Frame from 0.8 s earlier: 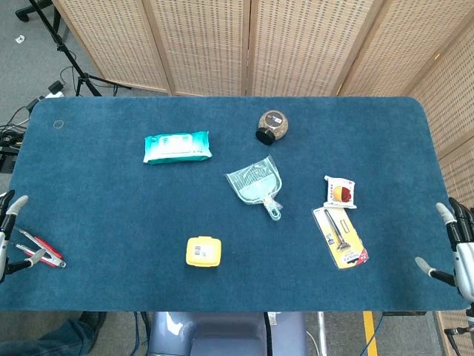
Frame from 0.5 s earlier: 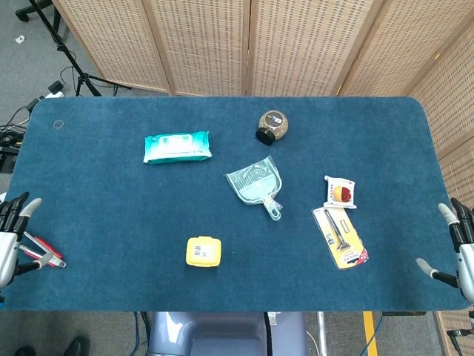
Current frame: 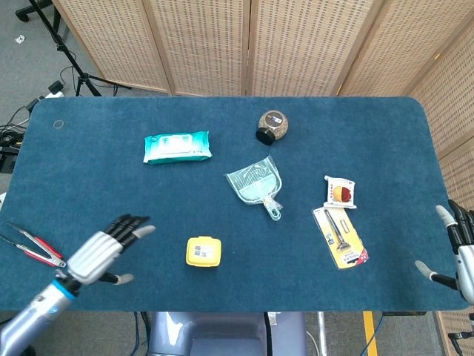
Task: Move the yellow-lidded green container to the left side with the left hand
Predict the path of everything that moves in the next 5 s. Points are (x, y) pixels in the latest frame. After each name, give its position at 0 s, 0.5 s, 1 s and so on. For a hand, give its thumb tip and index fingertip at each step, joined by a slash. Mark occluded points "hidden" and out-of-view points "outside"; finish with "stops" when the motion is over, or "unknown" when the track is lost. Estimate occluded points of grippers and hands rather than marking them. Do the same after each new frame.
green container with yellow lid: (204, 251) (204, 251) (201, 249) (187, 244) (122, 229) (100, 231) (101, 232) (101, 232) (101, 232) (101, 237) (94, 247)
left robot hand: (133, 277)/(154, 228) (193, 281)/(216, 234) (198, 271)/(216, 232) (190, 260)/(203, 228) (126, 246)/(140, 213) (103, 248)/(116, 216) (86, 248)/(96, 202) (90, 251)/(100, 204) (100, 252)/(109, 213) (101, 252)/(109, 222) (90, 259)/(104, 230)

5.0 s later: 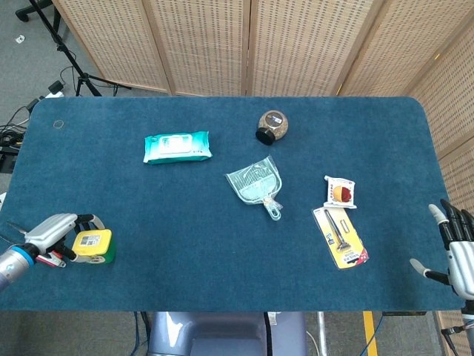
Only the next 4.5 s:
green container with yellow lid: (94, 247) (98, 240) (99, 238) (100, 236) (100, 236) (99, 237) (96, 247) (98, 252) (109, 236) (113, 230)
left robot hand: (90, 259)/(104, 230) (93, 244)/(109, 202) (87, 250)/(101, 204) (86, 258)/(96, 210) (95, 256)/(100, 208) (96, 251)/(101, 220) (89, 260)/(103, 231) (88, 263)/(108, 233) (98, 234)/(114, 199) (77, 225)/(75, 178)

